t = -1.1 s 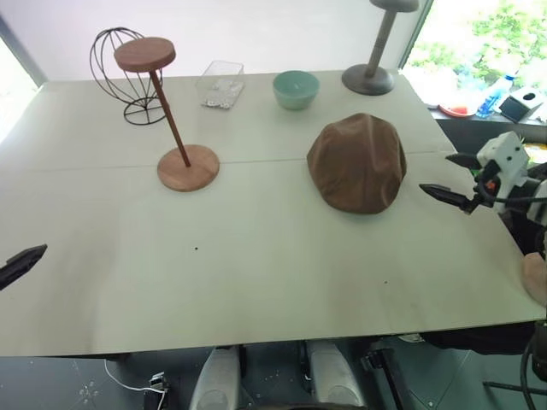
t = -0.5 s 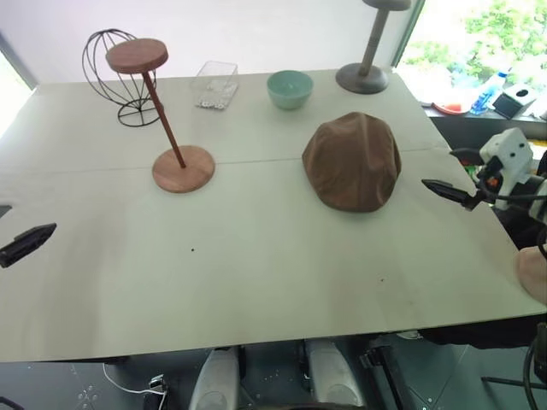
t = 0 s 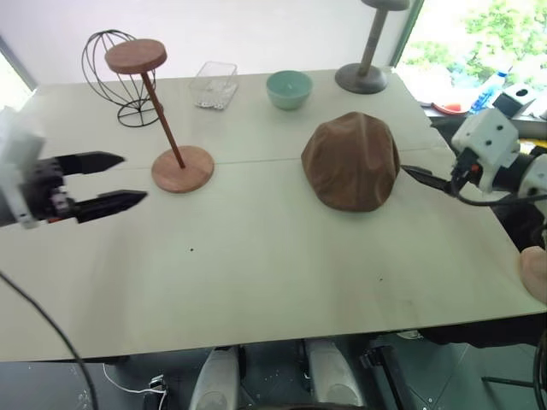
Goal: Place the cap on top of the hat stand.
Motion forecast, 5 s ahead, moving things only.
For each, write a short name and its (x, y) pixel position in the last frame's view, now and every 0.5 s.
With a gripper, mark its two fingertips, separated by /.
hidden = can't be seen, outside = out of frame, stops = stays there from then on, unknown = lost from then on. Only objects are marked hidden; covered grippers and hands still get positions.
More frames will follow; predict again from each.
brown flat cap: (352, 162) (352, 162) (352, 162) (352, 162) (353, 161) (264, 90) (154, 2) (80, 25) (134, 77) (144, 80) (149, 80)
left gripper: (125, 159)/(148, 194) (186, 164)/(198, 203) (227, 168)/(233, 208) (232, 164)/(238, 204) (234, 156)/(242, 196) outside outside outside outside (57, 113)/(58, 133) (140, 82)/(168, 142)
right gripper: (430, 125)/(400, 166) (400, 157)/(376, 194) (373, 192)/(352, 223) (366, 179)/(354, 203) (359, 183)/(357, 193) (278, 101)/(277, 112) (175, 3)/(174, 13) (115, 33)/(113, 45) (169, 80)/(167, 102) (208, 85)/(207, 131) (328, 89)/(326, 124)

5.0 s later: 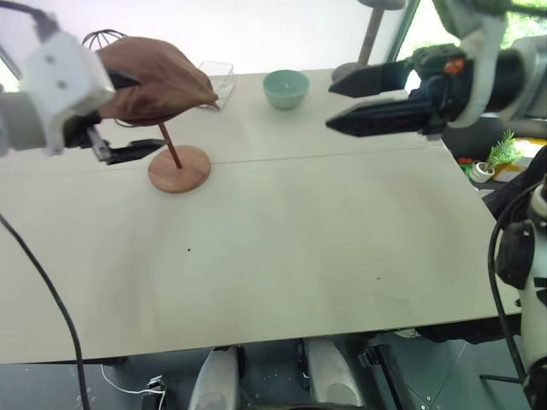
brown flat cap: (149, 80) (151, 79) (151, 77) (146, 69) (141, 68) (148, 81) (150, 83) (154, 84) (150, 81) (143, 77) (139, 81)
left gripper: (140, 82)/(168, 142) (164, 84)/(183, 128) (176, 84)/(185, 108) (157, 71)/(159, 84) (131, 75)/(131, 91) (137, 100)/(136, 114) (131, 99)/(132, 112) (130, 102)/(132, 113) (129, 99)/(131, 108) (121, 89)/(122, 99) (100, 88)/(111, 109)
right gripper: (328, 89)/(326, 124) (343, 60)/(346, 81) (351, 43)/(356, 59) (349, 48)/(353, 67) (348, 58)/(351, 82) (350, 63)/(352, 89) (345, 67)/(347, 94) (341, 71)/(342, 98) (344, 66)/(344, 93) (348, 60)/(346, 88) (349, 56)/(346, 84)

